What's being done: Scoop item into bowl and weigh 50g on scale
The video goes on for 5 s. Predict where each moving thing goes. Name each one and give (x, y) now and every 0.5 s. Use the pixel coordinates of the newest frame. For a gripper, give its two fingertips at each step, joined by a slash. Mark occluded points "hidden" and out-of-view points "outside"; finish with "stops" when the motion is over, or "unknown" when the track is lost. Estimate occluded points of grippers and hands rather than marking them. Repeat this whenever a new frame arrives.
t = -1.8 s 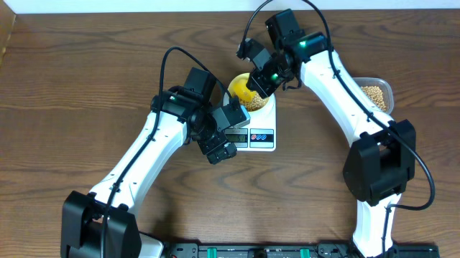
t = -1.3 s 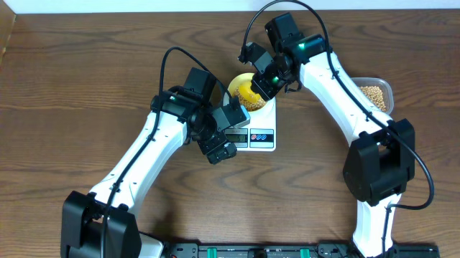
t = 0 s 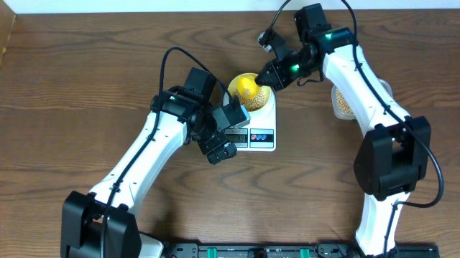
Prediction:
yellow measuring scoop: (255, 85) (262, 73) (269, 62) (275, 50) (281, 44) (280, 42) (275, 52) (270, 64) (267, 64) (264, 64) (272, 56)
robot's right gripper: (257, 80)/(257, 80) (265, 71)/(265, 71) (275, 52)/(275, 52) (280, 48)/(280, 48) (284, 41)/(284, 41) (285, 37)/(285, 37) (277, 52)/(277, 52) (271, 63)/(271, 63) (263, 67)/(263, 67) (264, 63)/(264, 63) (270, 56)/(270, 56)

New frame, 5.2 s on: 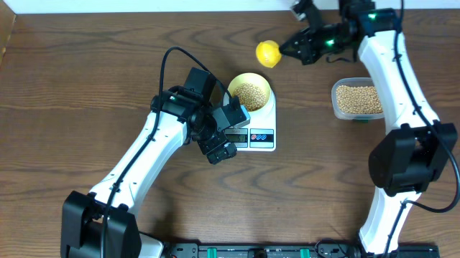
yellow measuring scoop: (277, 52) (300, 39) (308, 21) (308, 24) (299, 34) (259, 67) (254, 83) (255, 86) (254, 88) (252, 88) (256, 85)
robot's right gripper: (282, 50)/(282, 50) (306, 38)/(306, 38) (313, 20)/(313, 20) (313, 24)/(313, 24) (300, 34)/(300, 34) (259, 65)/(259, 65) (254, 81)/(254, 81) (257, 84)/(257, 84) (255, 86)/(255, 86) (253, 89)/(253, 89) (253, 92)/(253, 92)

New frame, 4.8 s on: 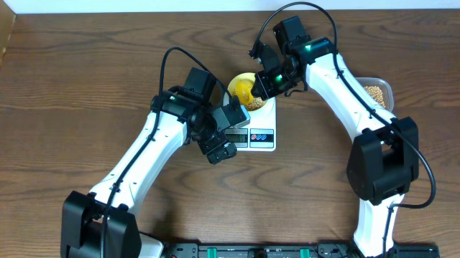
yellow measuring scoop: (252, 90) (263, 78) (274, 67) (275, 63) (274, 56) (275, 47) (277, 44) (282, 48) (293, 58) (315, 69) (334, 71)
robot's right gripper: (253, 93)/(253, 93) (261, 86)/(261, 86) (278, 70)/(278, 70) (279, 67)/(279, 67) (279, 60)/(279, 60) (279, 50)/(279, 50) (281, 47)/(281, 47) (279, 52)/(279, 52) (304, 61)/(304, 61) (324, 76)/(324, 76) (348, 80)/(348, 80)

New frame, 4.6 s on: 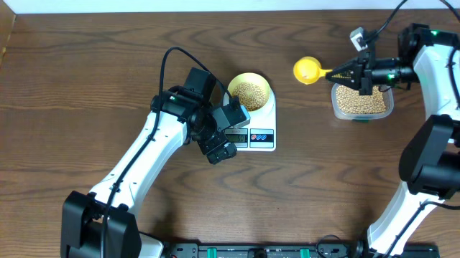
yellow measuring scoop: (319, 72) (338, 71) (356, 71) (368, 73) (366, 81) (359, 90) (361, 90) (362, 89) stops
robot's right gripper: (328, 77)/(328, 77) (352, 83)/(352, 83) (362, 87)/(362, 87) (372, 82)/(372, 82) (365, 90)/(365, 90) (360, 101)/(360, 101) (364, 102)/(364, 102) (348, 101)/(383, 102) (352, 63)/(387, 63) (353, 55)/(388, 54) (353, 55)/(388, 54)

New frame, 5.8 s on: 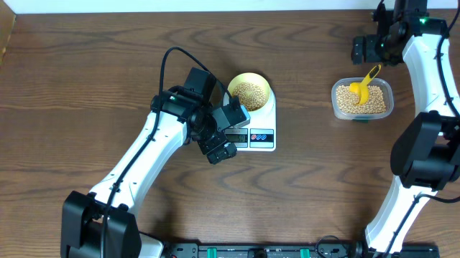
robot's right gripper: (353, 55)/(388, 54) (353, 55)/(388, 54) (353, 55)/(388, 54) (353, 55)/(388, 54) (353, 55)/(388, 54) (353, 55)/(388, 54) (353, 55)/(388, 54) (349, 47)/(383, 47) (320, 37)/(348, 37) (301, 71)/(331, 70) (327, 81)/(360, 80)

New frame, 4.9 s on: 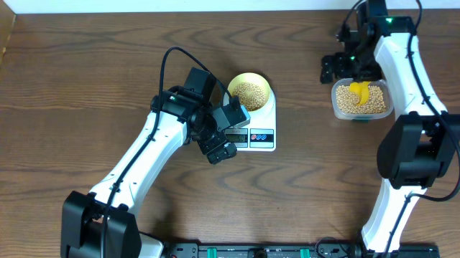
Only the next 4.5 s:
robot's right gripper: (323, 80)/(356, 79) (341, 82)/(376, 83) (353, 82)/(388, 84) (354, 78)/(389, 79) stops

